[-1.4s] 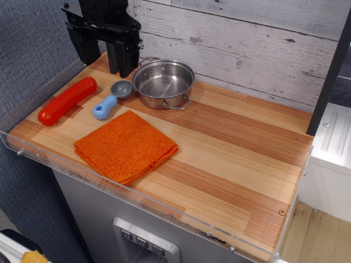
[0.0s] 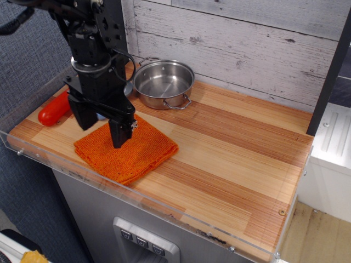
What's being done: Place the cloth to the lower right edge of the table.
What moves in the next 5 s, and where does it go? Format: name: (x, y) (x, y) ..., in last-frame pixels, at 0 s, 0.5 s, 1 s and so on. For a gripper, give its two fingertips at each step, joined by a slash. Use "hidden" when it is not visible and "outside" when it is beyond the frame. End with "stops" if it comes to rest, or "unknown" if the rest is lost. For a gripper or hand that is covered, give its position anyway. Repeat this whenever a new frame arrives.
orange cloth: (126, 147) (126, 147) (126, 147) (127, 147) (127, 148) (198, 169) (234, 187) (243, 195) (239, 192) stops
black robot gripper: (88, 128)/(119, 146) (93, 141)/(123, 159) (97, 148)/(126, 166) (98, 148)/(126, 166) (98, 151)/(128, 168) (166, 167)/(200, 188) (201, 186)/(239, 210) (214, 181)/(257, 207) (200, 146)/(245, 170) (153, 113)/(199, 133) (85, 94)/(128, 105)

